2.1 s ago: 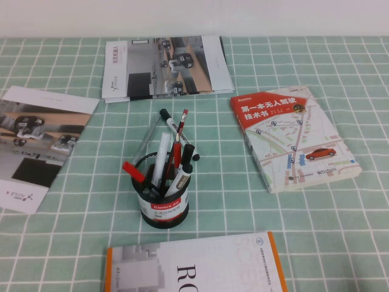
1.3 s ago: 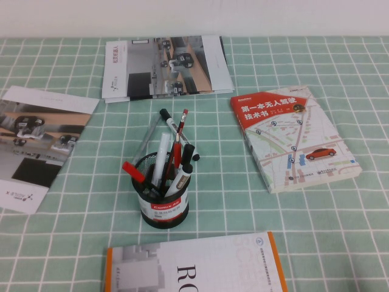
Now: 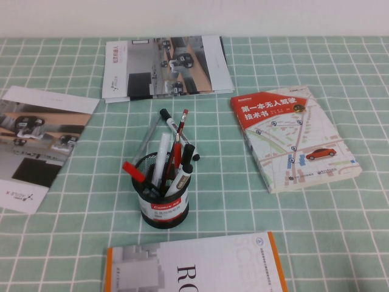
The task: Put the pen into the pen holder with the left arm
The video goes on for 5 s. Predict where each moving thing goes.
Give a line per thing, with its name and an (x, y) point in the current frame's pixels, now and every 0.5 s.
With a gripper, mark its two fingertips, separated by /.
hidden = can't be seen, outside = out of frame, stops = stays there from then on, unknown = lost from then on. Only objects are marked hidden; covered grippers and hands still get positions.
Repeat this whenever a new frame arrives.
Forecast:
translucent gray pen: (145, 139) (145, 139) (145, 139) (145, 139) (144, 139) (143, 139) (142, 139) (142, 138) (122, 40) (84, 2) (79, 33)
robot's left gripper: outside (3, 180)/(3, 180) (72, 97)/(72, 97) (121, 88)/(121, 88) (143, 120)/(143, 120) (146, 133)/(156, 137) (145, 137)/(153, 140) (149, 134)/(151, 135) (133, 30)/(136, 31) outside (78, 8)/(83, 10)

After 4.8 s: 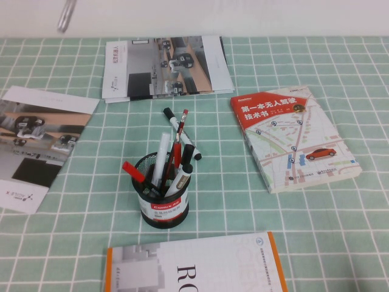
translucent gray pen: (70, 2) (91, 78) (159, 102) (166, 131) (168, 146) (179, 154) (184, 158) stops
robot's left gripper: outside (96, 87)/(100, 88) (159, 117)/(163, 118) (167, 137)/(170, 138) (167, 145)/(170, 146) (168, 148)/(185, 156) (150, 142)/(152, 143) (78, 171)/(79, 171) (79, 216)/(79, 216) outside (0, 269)/(1, 269)

